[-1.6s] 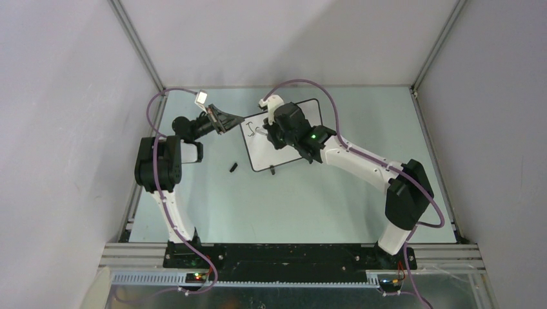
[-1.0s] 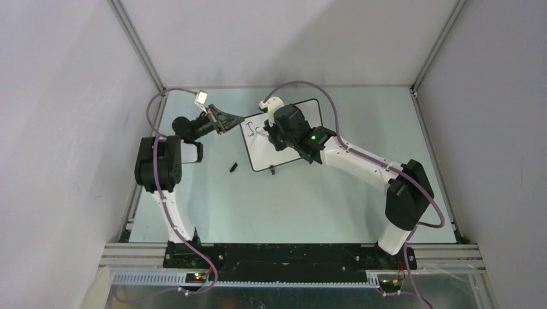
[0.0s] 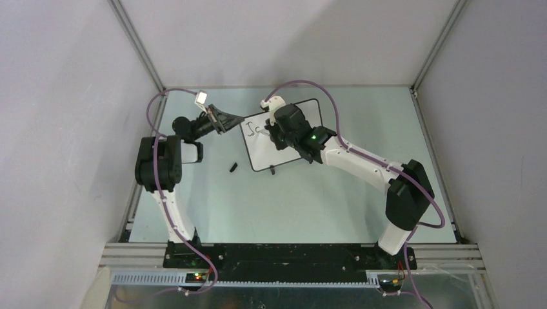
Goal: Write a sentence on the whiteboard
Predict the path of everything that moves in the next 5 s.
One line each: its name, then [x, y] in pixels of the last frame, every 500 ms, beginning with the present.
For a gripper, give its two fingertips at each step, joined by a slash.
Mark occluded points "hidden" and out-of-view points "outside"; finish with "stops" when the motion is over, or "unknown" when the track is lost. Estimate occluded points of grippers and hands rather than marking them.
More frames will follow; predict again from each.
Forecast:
white marker pen: [271, 136] [271, 133] [271, 131] [273, 131] [278, 127] [279, 125] [277, 128] [275, 131] stops
robot's right gripper: [274, 136]/[274, 136] [274, 135]/[274, 135] [274, 133]/[274, 132] [272, 134]/[272, 133] [280, 125]/[280, 125] [279, 125]/[280, 125] [277, 129]/[278, 129] [276, 133]/[277, 132] stops

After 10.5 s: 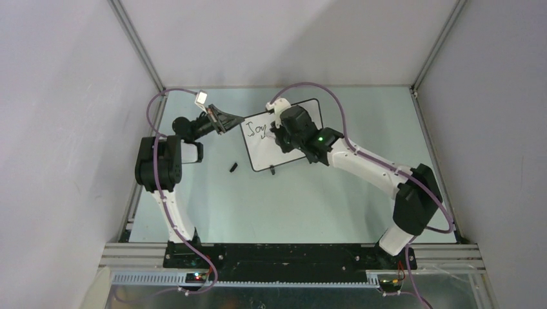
white marker pen: [277, 137] [291, 121] [302, 111] [295, 117] [289, 122] [286, 123] [286, 120] [285, 121] [284, 123] stops
robot's right gripper: [279, 140]/[279, 139] [291, 119]/[291, 119] [302, 111]/[302, 110] [296, 119]/[296, 119] [290, 123]/[291, 123] [288, 125]/[289, 125] [288, 122]/[288, 122] [288, 122]/[288, 122] [287, 121]/[288, 121] [289, 127]/[289, 127] [290, 132]/[290, 131]

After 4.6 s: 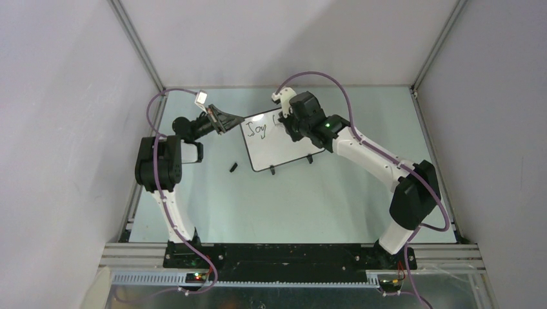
robot's right gripper: [289, 129]/[290, 129] [289, 132]/[290, 131] [288, 127]/[288, 127] [286, 130]/[286, 129] [285, 127]/[286, 127] [286, 126]/[286, 126] [287, 126]/[287, 125] [288, 125]/[288, 125] [293, 117]/[294, 117] stops

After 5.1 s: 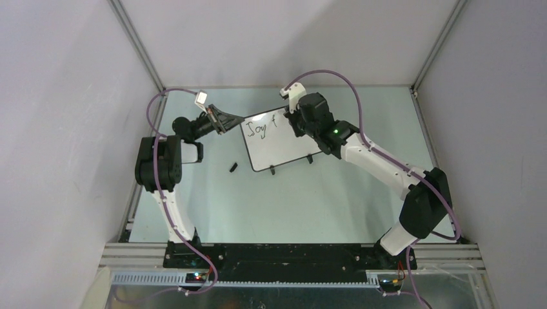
robot's right gripper: [292, 120]/[293, 120] [291, 122]/[292, 121] [291, 124]/[291, 124] [291, 125]/[291, 124] [292, 125]/[293, 125] [293, 126]/[293, 126] [292, 126]/[293, 126] [292, 127]/[293, 127] [292, 127]/[292, 127] [292, 129]/[292, 129] [294, 133]/[294, 132]

